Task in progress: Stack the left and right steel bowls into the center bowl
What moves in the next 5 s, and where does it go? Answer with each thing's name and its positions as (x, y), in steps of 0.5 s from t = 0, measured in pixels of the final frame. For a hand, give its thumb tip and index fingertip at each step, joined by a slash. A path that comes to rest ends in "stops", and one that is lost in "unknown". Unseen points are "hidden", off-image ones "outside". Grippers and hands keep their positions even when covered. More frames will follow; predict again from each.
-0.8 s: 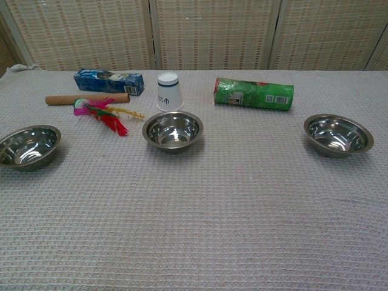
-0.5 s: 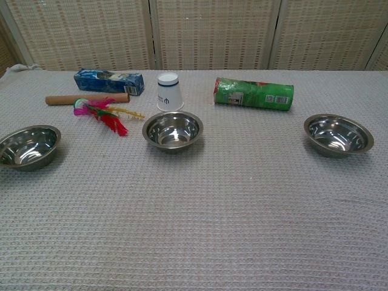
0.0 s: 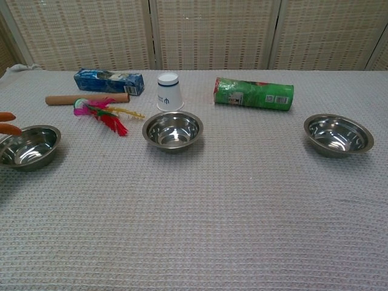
steel bowl: (28, 147) (28, 147) (66, 125) (124, 98) (160, 120) (172, 130) stops
steel bowl: (338, 136) (338, 136) (338, 136) (338, 136) (338, 136) (338, 136) (338, 136) (339, 137) (322, 116) (235, 100) (180, 117)
left robot hand: (0, 176)/(21, 133) (12, 174)/(20, 161) (46, 132)/(49, 126) (104, 101)/(108, 95) (142, 127)/(145, 123) (155, 149)/(177, 107) (30, 140)/(54, 89) (5, 135)/(25, 82) (0, 124)/(13, 70) outside outside
right robot hand: outside outside outside outside outside outside (379, 152)/(344, 95) (352, 163)/(338, 138) (323, 145)/(324, 136) (239, 127)/(241, 121) (189, 137)/(182, 131)

